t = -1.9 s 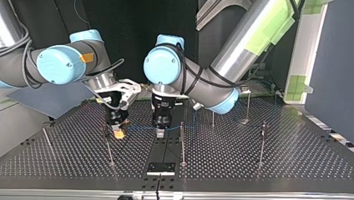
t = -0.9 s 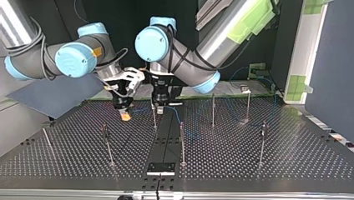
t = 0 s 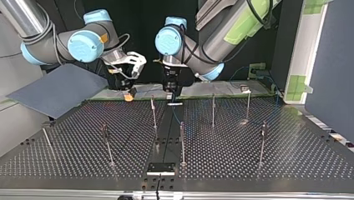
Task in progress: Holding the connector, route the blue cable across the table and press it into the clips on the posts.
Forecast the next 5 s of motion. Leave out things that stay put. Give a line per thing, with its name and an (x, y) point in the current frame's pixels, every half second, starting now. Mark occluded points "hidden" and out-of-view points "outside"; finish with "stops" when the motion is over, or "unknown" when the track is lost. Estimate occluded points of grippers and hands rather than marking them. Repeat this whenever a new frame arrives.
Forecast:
robot's left gripper: (169, 98) (169, 90) (165, 95) (165, 98) (164, 102) (167, 114) (169, 112) (167, 107) (160, 96) (148, 88) (140, 90)
robot's right gripper: (131, 94) (131, 86) (136, 80) (132, 88) (127, 92) (121, 98) (118, 99) (118, 99) (114, 99) stops

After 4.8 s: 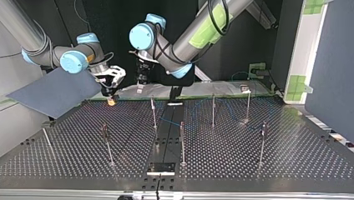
blue cable with connector: (207, 99) (207, 99) (207, 99) (207, 99) (206, 99) (204, 100) (202, 103) (200, 106) (199, 108) (198, 110) (197, 113)
robot's left gripper: (139, 89) (141, 92) (140, 98) (136, 106) (139, 105) (140, 105) (135, 110) (132, 113) (127, 115) (126, 126) (128, 133)
robot's right gripper: (114, 99) (115, 99) (115, 100) (115, 100) (115, 100) (110, 105) (101, 110) (95, 114) (92, 118) (87, 128) (84, 129)

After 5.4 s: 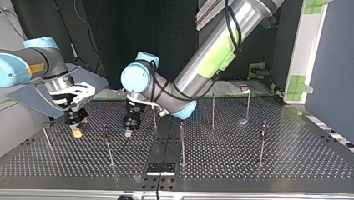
robot's left gripper: (128, 135) (130, 131) (131, 125) (123, 113) (133, 116) (144, 115) (150, 98) (153, 81) (160, 73) (178, 71) (192, 73)

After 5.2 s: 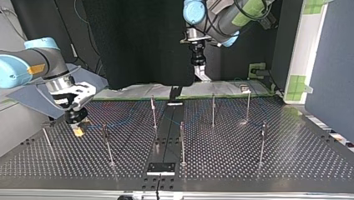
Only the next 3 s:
robot's left gripper: (199, 73) (211, 71) stops

